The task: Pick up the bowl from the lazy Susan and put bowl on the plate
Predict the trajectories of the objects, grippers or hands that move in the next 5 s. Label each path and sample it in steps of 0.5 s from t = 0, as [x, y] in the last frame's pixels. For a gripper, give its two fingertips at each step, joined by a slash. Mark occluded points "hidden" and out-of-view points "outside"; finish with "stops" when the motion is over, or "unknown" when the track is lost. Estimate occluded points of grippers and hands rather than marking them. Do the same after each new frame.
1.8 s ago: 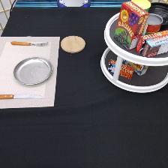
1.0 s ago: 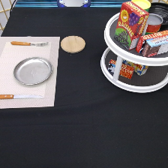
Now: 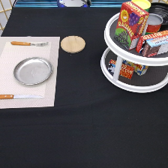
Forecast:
black bowl: [160, 16] [160, 16] [160, 16] [160, 16] [160, 16] [159, 15] [155, 14] [151, 13] [150, 13] stops
red raisins box: [131, 26] [131, 26] [131, 26] [131, 26] [131, 26] [132, 27] [138, 29] [143, 32] [146, 32] stops
green parmesan canister: [138, 16] [138, 16] [138, 16] [138, 16] [137, 16] [137, 16] [137, 18] [137, 20] stops
gripper: [91, 4]/outside [96, 11]/outside [99, 20]/[116, 6] [98, 28]/[114, 16] [98, 33]/[114, 22] [99, 37]/[115, 27] [100, 40]/[116, 30] [101, 45]/[118, 35] [102, 44]/[118, 33] [98, 36]/[115, 23] [100, 32]/[116, 20]

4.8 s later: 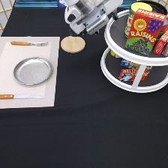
black bowl: [150, 13] [149, 13] [148, 13] [140, 14] [134, 15] [132, 16] [132, 16] [132, 16] [132, 16] [130, 18] [128, 20]
red raisins box: [146, 32] [146, 32] [147, 33] [156, 33] [164, 33] [166, 33] [166, 33] [166, 33] [166, 33] [166, 32] [166, 30]
green parmesan canister: [138, 20] [138, 21] [138, 21] [141, 24] [143, 26] [144, 27] [144, 27] [144, 27] [144, 27] [147, 27] [152, 28]
gripper: [99, 32]/[115, 20] [100, 34]/[116, 23] [98, 37]/[115, 27] [98, 43]/[115, 32] [99, 50]/[117, 39] [96, 46]/[114, 34] [95, 37]/[112, 23] [97, 39]/[114, 25] [97, 43]/[112, 30] [97, 48]/[114, 35] [98, 53]/[115, 40]

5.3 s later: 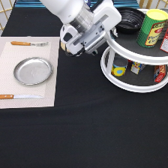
black bowl: [127, 20] [127, 20] [127, 20] [127, 20] [127, 20] [127, 20] [127, 20] [127, 20] [128, 19] [123, 10] [103, 4]
gripper: [97, 53]/[114, 39] [87, 42]/[104, 25] [86, 26]/[103, 9] [88, 16]/outside [96, 12]/outside [102, 15]/[123, 6] [100, 22]/[121, 14] [103, 21]/[117, 16] [106, 21]/[112, 19] [102, 9]/[103, 9] [81, 3]/[82, 2]

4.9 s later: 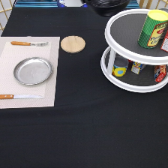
black bowl: [108, 2] [87, 12] [66, 22] [52, 41] [39, 54] [28, 59] [20, 60] [25, 57] [31, 64] [32, 65] [32, 65]
gripper: [86, 2]/[87, 2] [62, 7]/[63, 7] [50, 18]/[51, 18] [44, 34]/[44, 34] [36, 44]/[36, 44] [30, 52]/[30, 52] [24, 49]/[24, 50] [29, 47]/[29, 47] [34, 54]/[34, 54] [35, 54]/[35, 55] [37, 51]/[36, 59]

